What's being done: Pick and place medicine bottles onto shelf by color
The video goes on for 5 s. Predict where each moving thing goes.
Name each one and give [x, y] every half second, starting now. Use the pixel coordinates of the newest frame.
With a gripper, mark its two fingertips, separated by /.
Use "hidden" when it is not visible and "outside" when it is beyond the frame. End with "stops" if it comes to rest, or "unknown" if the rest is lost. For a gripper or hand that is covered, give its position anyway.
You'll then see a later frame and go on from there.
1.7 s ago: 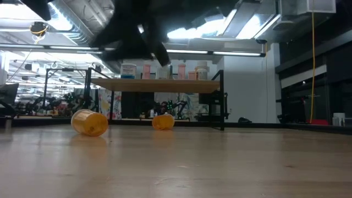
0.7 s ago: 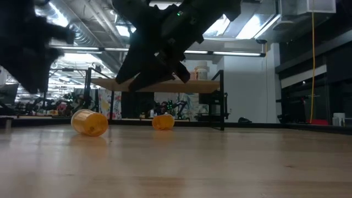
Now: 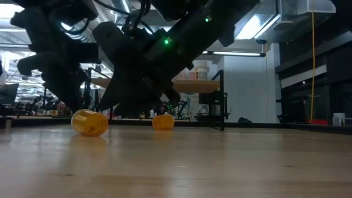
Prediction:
orange pill bottle: [90, 123] [95, 123] [100, 123] [97, 123] [98, 123] [100, 123] [82, 123] [55, 123] [62, 123] [85, 123] [77, 123]
robot's left gripper: [80, 112]/[80, 112] [88, 113]/[88, 113] [111, 79]/[111, 79] [91, 96]/[91, 96] [92, 108]/[92, 108] [97, 120]/[97, 120] [108, 103]/[108, 103] [47, 107]/[47, 107] [44, 129]/[44, 129] [66, 127]/[66, 127] [50, 125]/[50, 125]
robot's right gripper: [101, 108]/[115, 113] [104, 115]/[117, 119] [108, 117]/[121, 120] [96, 106]/[109, 111] [101, 105]/[113, 110] [104, 110]/[116, 113] [105, 135]/[118, 137] [72, 99]/[88, 103] [88, 112]/[102, 115] [101, 117]/[114, 118] [103, 105]/[115, 106]

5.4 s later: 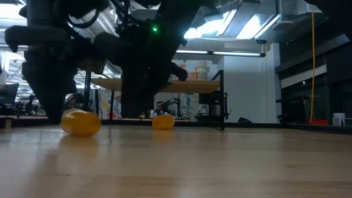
orange pill bottle: [80, 123] [83, 123] [77, 123] [77, 123] [79, 121] [88, 115] stops
robot's left gripper: [56, 122]/[56, 122] [64, 110]/[64, 110] [25, 123]/[25, 123] [56, 130]/[56, 130] [68, 124]/[68, 124] [88, 93]/[88, 93] [89, 92]/[89, 92] [68, 71]/[68, 71] [26, 49]/[26, 49] [34, 55]/[34, 55] [33, 53]/[33, 53]
robot's right gripper: [123, 103]/[136, 104] [125, 107]/[137, 107] [96, 86]/[111, 92] [90, 115]/[106, 117] [95, 115]/[110, 117] [99, 117]/[113, 118] [100, 119]/[114, 119] [115, 117]/[128, 117] [101, 105]/[114, 106] [66, 67]/[79, 69] [68, 77]/[95, 86]

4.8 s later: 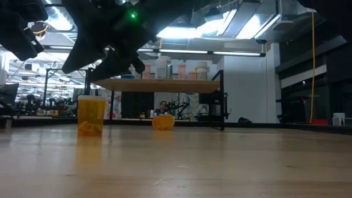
orange pill bottle: [91, 115] [91, 115] [91, 115] [92, 102] [104, 64] [144, 34] [170, 48] [170, 61] [164, 67] stops
robot's right gripper: [66, 71]/[87, 80] [78, 87]/[103, 93] [74, 101]/[99, 105] [82, 103]/[98, 106] [89, 49]/[101, 55] [137, 8]/[144, 13] [167, 47]/[173, 49] [165, 50]/[171, 53] [159, 62]/[164, 65] [157, 62]/[166, 66] [175, 31]/[184, 40]

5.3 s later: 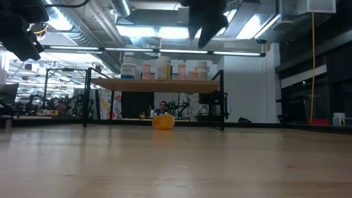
robot's left gripper: [37, 56]/[37, 56] [34, 56]/[34, 56] [75, 83]/[75, 83] [136, 90]/[137, 88] [169, 99]/[179, 90] [149, 67]/[161, 65] [144, 108]/[156, 113] [137, 105]/[148, 110] [78, 90]/[83, 99] [46, 79]/[50, 85] [41, 89]/[46, 94]
robot's right gripper: [191, 37]/[200, 46] [130, 90]/[152, 100] [179, 77]/[196, 77] [236, 47]/[252, 46] [282, 48]/[294, 48] [313, 76]/[327, 77] [307, 69]/[321, 70] [270, 69]/[281, 72] [182, 85]/[193, 92] [149, 99]/[163, 98] [156, 104]/[170, 105]

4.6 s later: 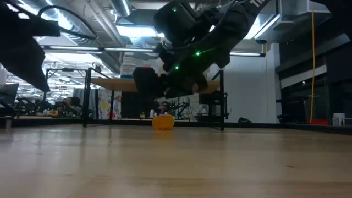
orange pill bottle: [163, 122] [160, 122] [153, 122] [129, 123] [105, 123] [100, 123] [109, 124] [112, 123] [118, 124] [135, 125] [130, 121]
robot's left gripper: [43, 83]/[48, 89] [41, 90]/[46, 94] [39, 92]/[44, 96] [39, 92]/[44, 96] [47, 124]/[45, 125] [80, 121]/[79, 117] [111, 85]/[110, 76] [77, 106]/[73, 103] [107, 112]/[106, 109] [122, 94]/[120, 89] [102, 106]/[100, 103]
robot's right gripper: [152, 98]/[166, 97] [157, 104]/[171, 105] [151, 122]/[165, 123] [129, 129]/[146, 128] [117, 113]/[132, 113] [118, 116]/[132, 117] [118, 118]/[131, 119] [120, 126]/[133, 126] [120, 134]/[133, 133] [123, 137]/[135, 137] [125, 134]/[136, 133]

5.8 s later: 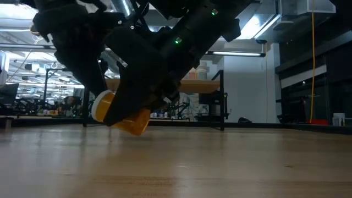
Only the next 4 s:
orange pill bottle: [121, 113] [118, 110] [117, 109] [118, 110] [117, 112] [123, 116] [132, 118] [117, 113] [105, 108]
robot's left gripper: [111, 101]/[108, 95] [126, 86]/[124, 78] [108, 86]/[105, 78] [111, 95]/[107, 89] [124, 89]/[121, 80] [124, 98]/[121, 90] [136, 89]/[134, 81] [137, 89]/[135, 82] [129, 77]/[127, 72]
robot's right gripper: [107, 122]/[120, 124] [101, 118]/[114, 120] [100, 116]/[114, 119] [102, 119]/[115, 121] [98, 116]/[111, 119] [97, 117]/[112, 120] [96, 112]/[113, 116] [98, 113]/[114, 115] [88, 96]/[105, 101]

